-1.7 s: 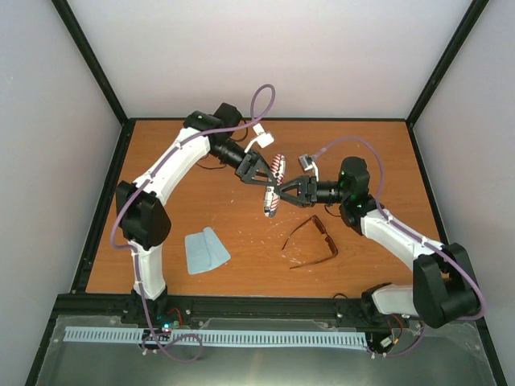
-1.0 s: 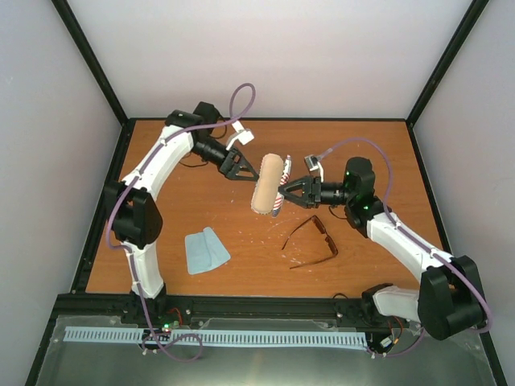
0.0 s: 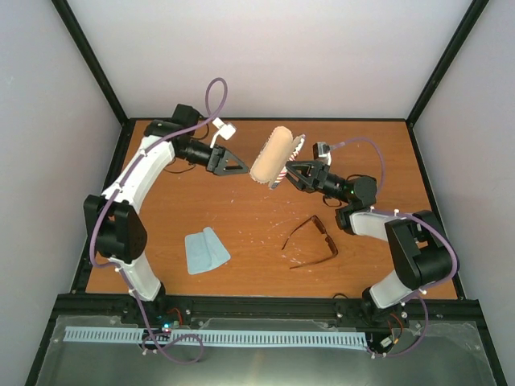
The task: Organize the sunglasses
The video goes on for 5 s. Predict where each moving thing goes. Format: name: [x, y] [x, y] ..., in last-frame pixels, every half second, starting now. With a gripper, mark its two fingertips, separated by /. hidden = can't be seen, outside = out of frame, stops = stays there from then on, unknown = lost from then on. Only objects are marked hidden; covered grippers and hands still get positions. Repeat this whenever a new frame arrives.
red and white striped glasses case: [277, 157] [278, 156] [280, 155] [281, 152] [269, 146] [253, 191] [260, 187] [262, 188] [266, 189] [269, 179] [266, 173]
left gripper: [249, 171]/[249, 169] [260, 173]/[261, 170] [262, 173]/[263, 170] [262, 168]/[263, 165] [250, 151]/[251, 148] [236, 186]/[239, 183] [241, 190]/[244, 187] [244, 192]/[247, 188] [249, 193]/[252, 190] [251, 187]/[254, 183] [252, 183]/[255, 179]
right gripper: [285, 166]/[286, 163] [285, 166]/[286, 162] [286, 166]/[287, 161] [287, 170]/[289, 161] [283, 185]/[285, 176] [328, 186]/[324, 175] [339, 193]/[336, 183] stops

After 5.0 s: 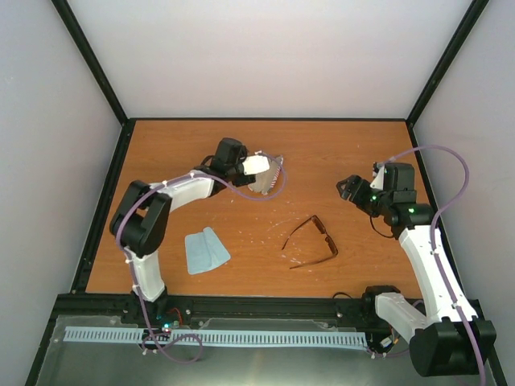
red and white striped glasses case: [266, 173] [266, 173] [266, 173] [266, 173] [266, 173] [259, 171] [261, 171] [261, 171] [261, 174] [254, 179] hidden
left gripper: [252, 183]/[255, 179] [206, 183]/[214, 175] [199, 200]/[208, 190] [193, 195]/[202, 185] [192, 194]/[201, 184] [193, 193]/[202, 183] [193, 192]/[202, 182] [193, 192]/[202, 182] [192, 194]/[201, 183] [193, 194]/[202, 183] [196, 193]/[206, 183]
right gripper: [340, 196]/[336, 185] [291, 216]/[284, 210] [284, 193]/[276, 188] [289, 184]/[282, 180] [282, 187]/[275, 182] [270, 188]/[262, 186] [267, 195]/[259, 193] [272, 175]/[264, 172] [270, 187]/[262, 184] [265, 195]/[258, 192] [259, 205]/[250, 205]

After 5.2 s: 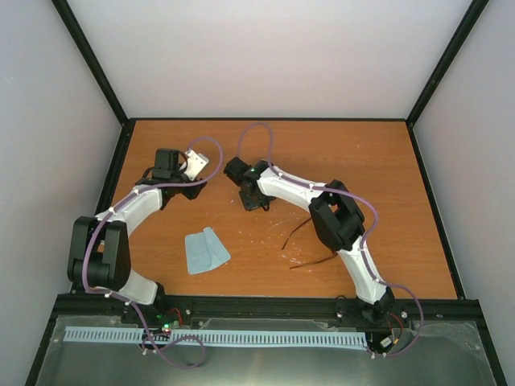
red and white striped glasses case: hidden [259, 182] [261, 182] [260, 182] [260, 182] [260, 182] [258, 179] [254, 172] stops
left gripper: [197, 193]/[207, 183] [196, 193]/[204, 183] [196, 193]/[204, 183] [194, 202]/[202, 194] [191, 215]/[199, 210] [189, 214]/[197, 209] [189, 213]/[198, 208] [190, 213]/[198, 208] [191, 212]/[199, 206] [185, 208]/[193, 202] [172, 206]/[180, 198]
right gripper: [257, 209]/[247, 210] [277, 184]/[271, 184] [271, 188]/[263, 187] [269, 187]/[262, 186] [269, 190]/[262, 187] [274, 212]/[266, 209] [275, 204]/[267, 201] [277, 187]/[270, 184] [277, 176]/[270, 173] [261, 199]/[252, 198] [253, 239]/[241, 241]

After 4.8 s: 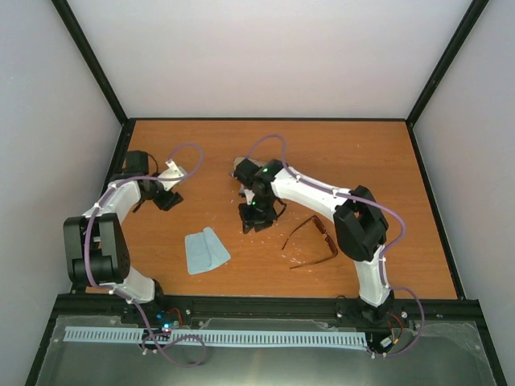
light blue cleaning cloth: [205, 251] [205, 251] [205, 251] [205, 251] [205, 251] [207, 251] [225, 246] [240, 235] [244, 232] stops
left gripper: [176, 205]/[183, 199] [167, 207]/[174, 196] [164, 210]/[172, 197] [165, 214]/[172, 201] [166, 216]/[172, 202] [168, 217]/[176, 204] [193, 225]/[199, 218] [205, 218]/[211, 213] [217, 213]/[221, 209] [224, 214]/[227, 211] [224, 216]/[228, 214]
right gripper: [256, 232]/[245, 233] [247, 250]/[234, 252] [240, 257]/[227, 259] [236, 258]/[225, 259] [230, 260]/[225, 260] [232, 259]/[229, 259] [253, 244]/[249, 244] [259, 222]/[255, 222] [261, 214]/[255, 215] stops

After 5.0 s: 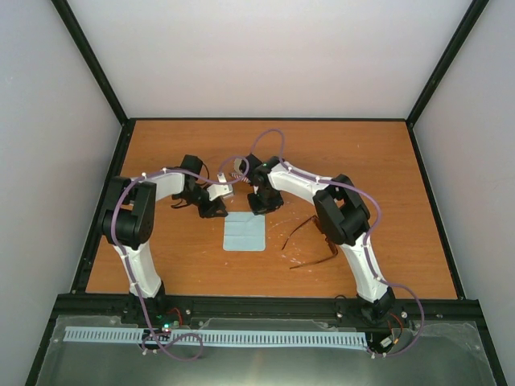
right gripper: [262, 214]/[255, 215] [263, 213]/[256, 214] [266, 215]/[259, 216] [267, 214]/[259, 215] [267, 215]/[260, 215] [267, 217]/[261, 218] [264, 219]/[258, 219] [261, 220]/[257, 220] [261, 220]/[258, 220] [263, 222]/[260, 222] [261, 225]/[258, 225]

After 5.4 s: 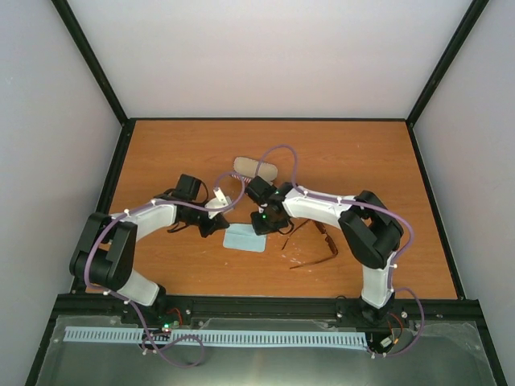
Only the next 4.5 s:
light blue cleaning cloth: [245, 237] [245, 240] [245, 240] [245, 240] [245, 240] [245, 240] [245, 240] [245, 237] [245, 232] [245, 222]
left gripper: [229, 227]/[230, 225] [229, 233]/[231, 232] [229, 242]/[231, 240] [228, 233]/[230, 230] [228, 229]/[230, 226] [228, 230]/[230, 228] [228, 232]/[230, 229] [229, 228]/[231, 226] [230, 221]/[232, 220] [232, 213]/[234, 211]
right gripper: [261, 235]/[257, 235] [260, 240]/[257, 240] [261, 244]/[257, 245] [262, 238]/[255, 239] [261, 237]/[254, 238] [264, 236]/[258, 237] [265, 236]/[261, 236] [264, 235]/[260, 236] [263, 233]/[260, 233] [264, 225]/[261, 225]

